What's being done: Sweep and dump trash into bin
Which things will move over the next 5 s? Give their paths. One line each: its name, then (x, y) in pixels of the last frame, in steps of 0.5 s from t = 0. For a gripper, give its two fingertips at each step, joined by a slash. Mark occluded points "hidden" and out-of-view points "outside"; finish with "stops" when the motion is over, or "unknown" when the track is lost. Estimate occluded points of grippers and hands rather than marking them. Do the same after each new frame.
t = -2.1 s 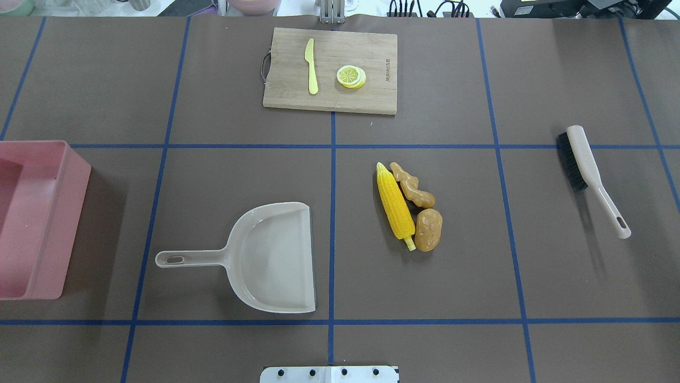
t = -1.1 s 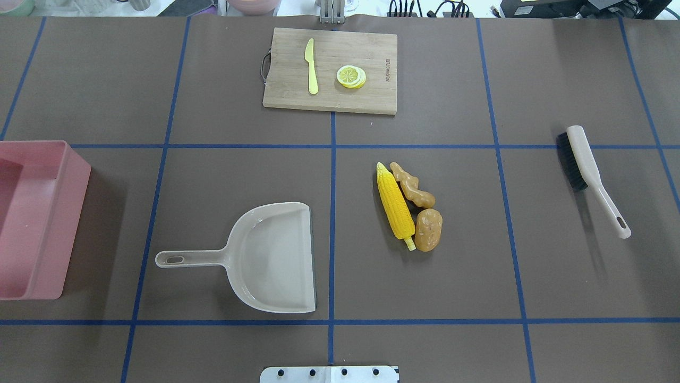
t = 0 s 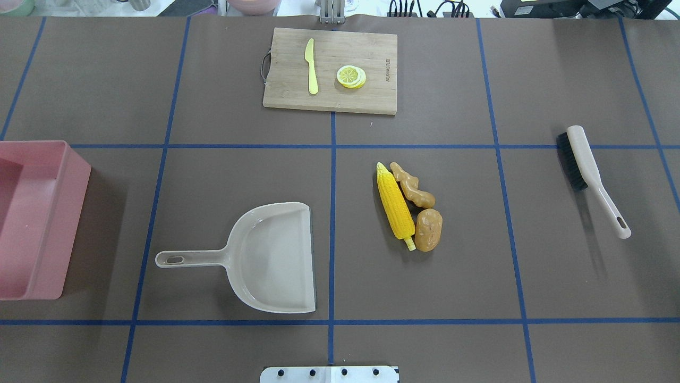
white brush with black bristles: (590, 177) (590, 177) (590, 177) (590, 177) (590, 177) (590, 177) (596, 173) (607, 159) (623, 137) (651, 125) (654, 128)
robot's left gripper: outside outside outside outside outside outside outside outside (8, 69)/(43, 101) (110, 129)/(129, 170) (181, 173)/(189, 216)
robot's right gripper: outside outside (644, 184)/outside (615, 207)/(656, 205) (596, 210)/(636, 206) (587, 212)/(624, 208) (596, 212)/(608, 211) (607, 196)/(619, 195) (620, 177)/(633, 176) (644, 171)/(656, 173) (658, 161)/(670, 163)

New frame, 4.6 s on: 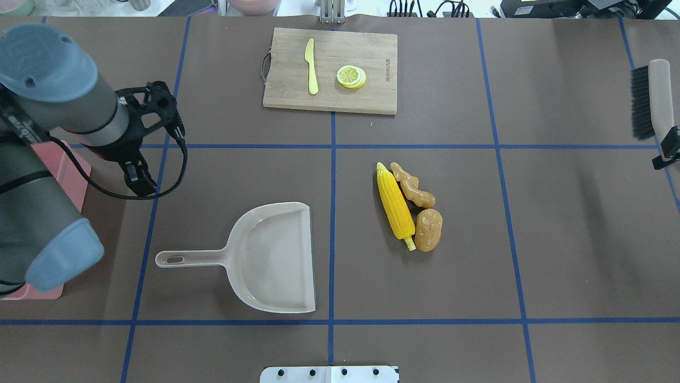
white brush with black bristles: (661, 122) (652, 130) (642, 138) (625, 150) (587, 175) (552, 193) (517, 196) (490, 204) (473, 216) (475, 224) (458, 226)
white dustpan: (257, 257) (257, 257) (257, 257) (257, 257) (257, 257) (257, 258) (254, 252) (261, 240) (288, 230) (310, 223) (319, 215)
robot's left gripper: (133, 143)/(149, 184) (190, 181)/(196, 225) (191, 212)/(191, 256) (197, 229)/(196, 272) (198, 230)/(197, 271) (198, 232)/(197, 269) (196, 245)/(196, 261) (198, 239)/(198, 254) (232, 228)/(233, 243) (254, 223)/(255, 237) (260, 215)/(262, 229)
robot's right gripper: (652, 167)/(664, 168) (655, 163)/(667, 164) (646, 178)/(656, 180) (631, 193)/(639, 195) (594, 220)/(601, 220) (566, 238)/(573, 239) (523, 233)/(532, 234) (490, 243)/(500, 244) (477, 255)/(486, 255) (482, 264)/(489, 264) (471, 266)/(479, 265)

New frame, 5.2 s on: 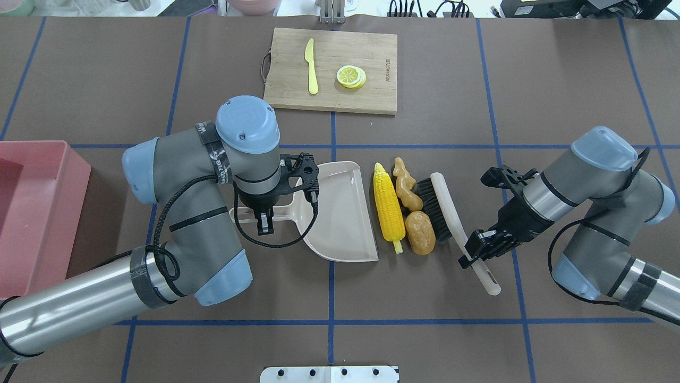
white brush with black bristles: (450, 227) (413, 218) (375, 214) (372, 208) (369, 201) (386, 184) (411, 155) (478, 116) (549, 106) (576, 121) (600, 148)
white dustpan: (323, 212) (330, 210) (331, 210) (332, 210) (333, 210) (338, 208) (344, 204) (352, 196) (346, 172) (284, 118) (199, 102)
yellow corn cob: (388, 206) (365, 207) (336, 208) (340, 209) (345, 211) (354, 209) (364, 201) (371, 189) (364, 160) (299, 103) (215, 86)
ginger root: (407, 185) (384, 182) (353, 176) (348, 178) (342, 180) (348, 181) (354, 178) (358, 169) (348, 143) (281, 92) (194, 79)
brown potato: (420, 233) (392, 236) (357, 232) (358, 235) (359, 237) (362, 240) (370, 237) (376, 228) (370, 204) (311, 147) (230, 127)
robot's left gripper: (265, 213)/(266, 227) (270, 211)/(272, 225) (271, 211)/(272, 225) (271, 212)/(273, 225) (274, 212)/(275, 225) (281, 210)/(282, 224) (287, 208)/(288, 222) (297, 204)/(300, 218) (296, 192)/(300, 206) (229, 139)/(235, 153) (138, 133)/(145, 147)
robot's right gripper: (460, 265)/(468, 265) (417, 256)/(425, 256) (369, 253)/(379, 254) (341, 254)/(351, 255) (349, 247)/(359, 248) (379, 222)/(389, 225) (396, 201)/(406, 205) (463, 148)/(472, 153) (540, 145)/(548, 148) (568, 162)/(577, 164) (604, 188)/(615, 187)

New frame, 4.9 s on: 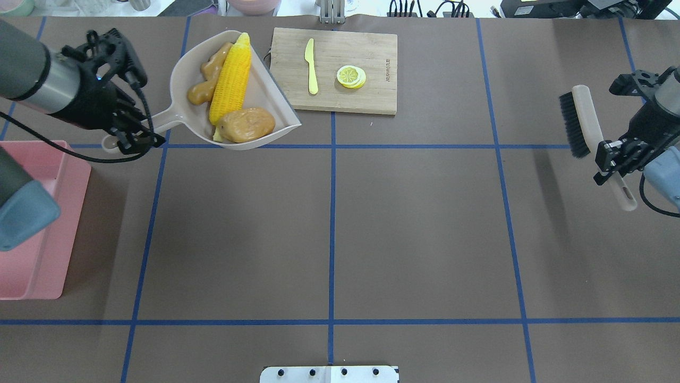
white brush with black bristles: (594, 143) (633, 178) (667, 213) (677, 236) (679, 243) stops
white dustpan: (217, 99) (107, 117) (35, 129) (8, 140) (0, 172) (0, 210) (0, 239) (0, 259) (0, 278) (0, 290) (0, 265)
yellow corn cob: (232, 83) (124, 102) (41, 113) hidden hidden hidden hidden hidden (11, 251) (9, 255) (7, 258)
ginger root: (211, 76) (101, 98) (18, 113) hidden hidden hidden hidden hidden hidden (0, 277) (0, 278)
brown potato: (246, 124) (142, 140) (64, 145) hidden hidden hidden hidden hidden (20, 202) (9, 199) (1, 199)
robot's left gripper: (155, 129)/(162, 143) (40, 157)/(49, 171) outside outside outside outside outside outside outside outside outside
robot's right gripper: (594, 183)/(605, 183) (642, 217)/(653, 215) outside outside outside outside outside outside outside outside outside

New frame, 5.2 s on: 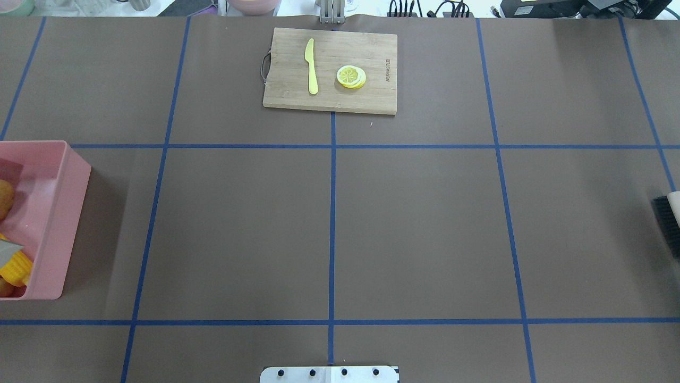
white dustpan: (0, 250) (38, 224) (76, 197) (117, 180) (166, 189) (215, 197) (230, 198) (236, 197) stops
robot's left gripper: outside outside outside (49, 203)/(53, 221) (126, 205)/(127, 221) (164, 203)/(165, 218) (179, 199)/(180, 213) (183, 196)/(184, 216) (180, 182)/(182, 221) (156, 153)/(163, 193) (77, 112)/(103, 141)

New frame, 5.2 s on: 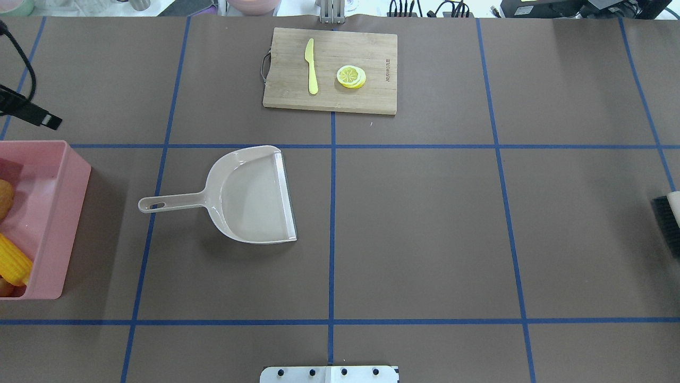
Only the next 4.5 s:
robot's left gripper: (26, 106)/(59, 126) outside outside outside outside outside outside stops

